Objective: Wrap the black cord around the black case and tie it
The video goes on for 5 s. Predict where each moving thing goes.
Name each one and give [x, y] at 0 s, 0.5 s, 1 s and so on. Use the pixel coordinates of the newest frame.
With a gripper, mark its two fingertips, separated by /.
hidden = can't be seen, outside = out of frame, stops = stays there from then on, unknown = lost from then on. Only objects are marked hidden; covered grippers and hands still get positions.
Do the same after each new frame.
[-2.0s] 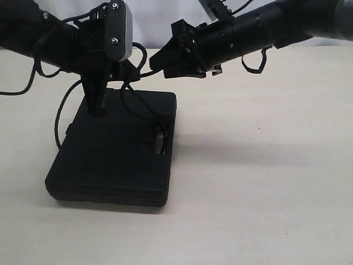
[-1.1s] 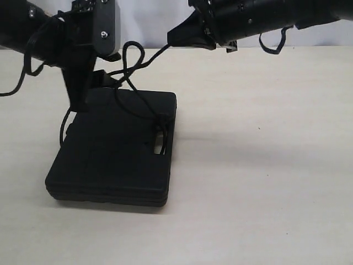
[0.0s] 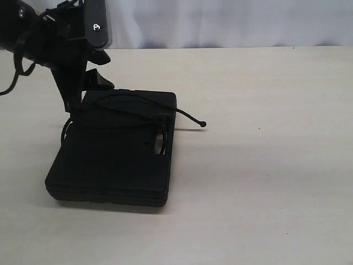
black plastic case: [115, 148] [115, 148] [115, 148] [115, 148] [115, 148] [115, 148] [117, 148] [127, 146] [137, 144] [141, 144] [149, 148]
black cord: [126, 114] [125, 114] [124, 114] [124, 114] [124, 114] [123, 114] [119, 113] [111, 107] [102, 101] [100, 98] [96, 100]
left gripper: [74, 111]/[113, 87] [93, 118]/[116, 100] [109, 116]/[119, 104] [105, 117]/[113, 110] [104, 102]/[112, 98] [114, 108]/[122, 103] [110, 107]/[116, 103] [89, 84]/[95, 78] [68, 61]/[74, 53] [60, 51]/[67, 43] [50, 46]/[56, 37]
right gripper: outside [174, 5]/[176, 12] [176, 22]/[178, 31] [174, 38]/[176, 47] [174, 40]/[176, 49] [173, 43]/[176, 52] [175, 50]/[179, 60] [170, 85]/[180, 100] [166, 120]/[181, 140] [165, 132]/[182, 155] [171, 125]/[189, 146]

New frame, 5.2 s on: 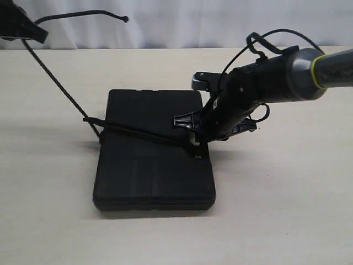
black plastic case: [154, 150] [156, 134] [160, 129] [154, 136] [169, 133] [155, 123] stops
black cord: [93, 102] [94, 111] [98, 120] [97, 127] [116, 125] [109, 118] [106, 117] stops
left gripper: [42, 43]/[47, 34] outside outside outside outside [9, 68]/[15, 53] [15, 38]/[20, 28] [20, 9]/[25, 4] outside outside outside
right gripper: [175, 121]/[194, 140] [179, 107]/[196, 126] [186, 99]/[202, 120] [186, 101]/[199, 124] [197, 100]/[209, 122] [184, 88]/[195, 110] [198, 78]/[204, 100] [233, 76]/[241, 96] [296, 102]/[318, 109] outside outside

